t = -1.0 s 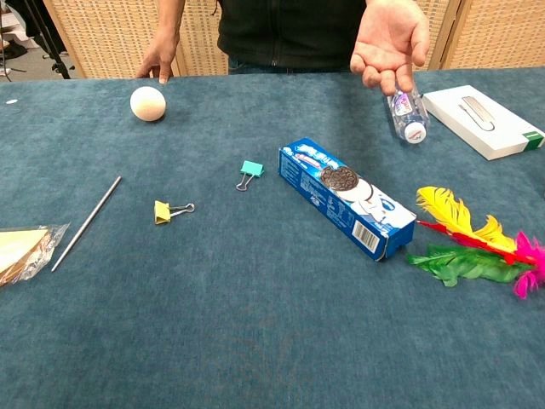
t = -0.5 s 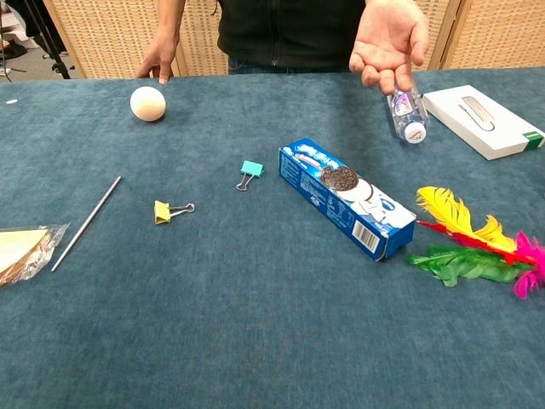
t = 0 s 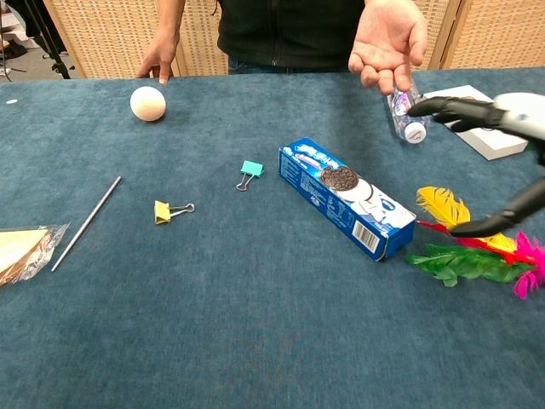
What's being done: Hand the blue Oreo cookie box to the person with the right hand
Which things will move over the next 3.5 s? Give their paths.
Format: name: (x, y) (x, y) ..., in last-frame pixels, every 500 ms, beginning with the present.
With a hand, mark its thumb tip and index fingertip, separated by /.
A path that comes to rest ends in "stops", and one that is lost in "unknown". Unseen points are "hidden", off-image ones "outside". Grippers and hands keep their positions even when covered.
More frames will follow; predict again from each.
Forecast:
blue Oreo cookie box: (347, 198) (347, 198) (348, 198) (354, 192) (373, 141) (426, 46) (434, 20) (424, 33)
colorful feather shuttlecock: (487, 244) (487, 244) (487, 243) (492, 241) (499, 238) (486, 251) stops
white and black robot hand: (450, 232)/(408, 112) (339, 231)/(322, 137) (325, 216)/(319, 138) (339, 216)/(336, 154) (353, 171)/(351, 97) (402, 82)/(406, 3) (410, 50)/(415, 0) (406, 67)/(404, 0)
human hand on the right: (416, 63)/(404, 89) (416, 63)/(403, 89) (417, 61)/(404, 88) (416, 62)/(402, 88) (413, 62)/(400, 90) (419, 59)/(404, 89) (427, 53)/(411, 80) (437, 38)/(420, 71)

